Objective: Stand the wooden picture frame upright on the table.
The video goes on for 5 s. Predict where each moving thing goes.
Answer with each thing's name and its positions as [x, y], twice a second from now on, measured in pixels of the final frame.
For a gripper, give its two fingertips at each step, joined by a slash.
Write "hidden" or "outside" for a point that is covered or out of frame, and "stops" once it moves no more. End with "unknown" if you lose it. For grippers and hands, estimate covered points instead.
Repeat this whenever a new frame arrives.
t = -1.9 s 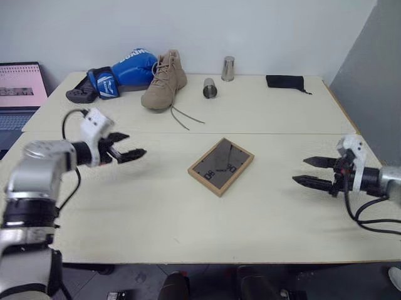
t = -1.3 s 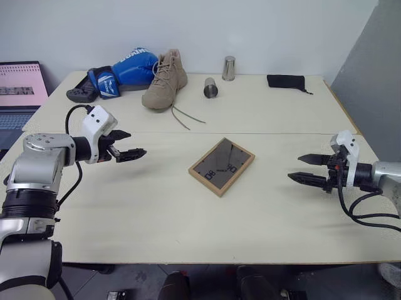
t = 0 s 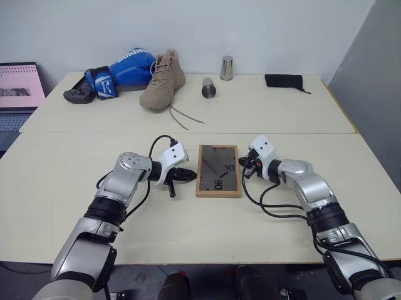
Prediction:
wooden picture frame: [219, 170] [215, 171] [211, 177] [210, 179] [210, 179] [210, 179] [210, 179] [207, 178] [204, 173] [202, 161] [200, 149]
left gripper: [196, 175]/[197, 176] [194, 170]/[194, 171] [189, 179]/[190, 180] [188, 181]/[188, 182] [187, 182]/[188, 183] [176, 171]/[178, 171] [180, 175]/[182, 175] [189, 188]/[194, 186] [192, 188]/[199, 185] [193, 178]/[199, 175] [194, 167]/[199, 165]
right gripper: [239, 159]/[238, 161] [236, 165]/[235, 166] [234, 175]/[233, 176] [234, 183]/[233, 184] [234, 186]/[234, 187] [248, 171]/[247, 172] [250, 169]/[249, 170] [235, 176]/[235, 177] [229, 177]/[228, 178] [235, 174]/[234, 176] [241, 172]/[240, 173]

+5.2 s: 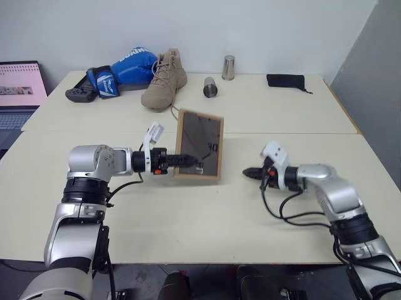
wooden picture frame: [199, 144] [204, 135] [206, 138] [207, 142] [203, 146] [210, 155] [217, 160] [219, 159] [222, 157] [226, 148] [222, 130]
left gripper: [195, 163]/[199, 161] [199, 156]/[203, 153] [201, 159]/[205, 156] [202, 162]/[206, 160] [200, 166]/[205, 163] [206, 172]/[210, 169] [213, 177]/[218, 173] [214, 178]/[220, 173] [199, 174]/[206, 167] [171, 162]/[179, 161] [161, 154]/[181, 166]
right gripper: [243, 171]/[242, 172] [232, 147]/[230, 154] [221, 138]/[217, 152] [223, 133]/[217, 153] [250, 134]/[245, 156] [242, 130]/[241, 153] [229, 132]/[230, 151] [224, 139]/[228, 150] [227, 141]/[230, 147] [233, 140]/[234, 145] [228, 144]/[223, 149]

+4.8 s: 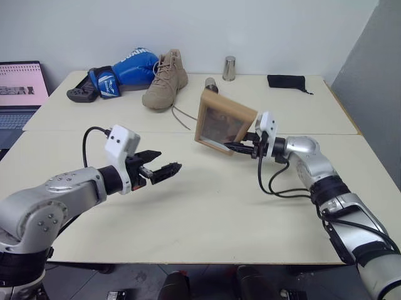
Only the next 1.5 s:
wooden picture frame: [224, 123] [220, 140] [217, 146] [216, 147]
right gripper: [229, 137]/[224, 144] [227, 153]/[223, 158] [226, 157]/[221, 163] [255, 154]/[250, 170]

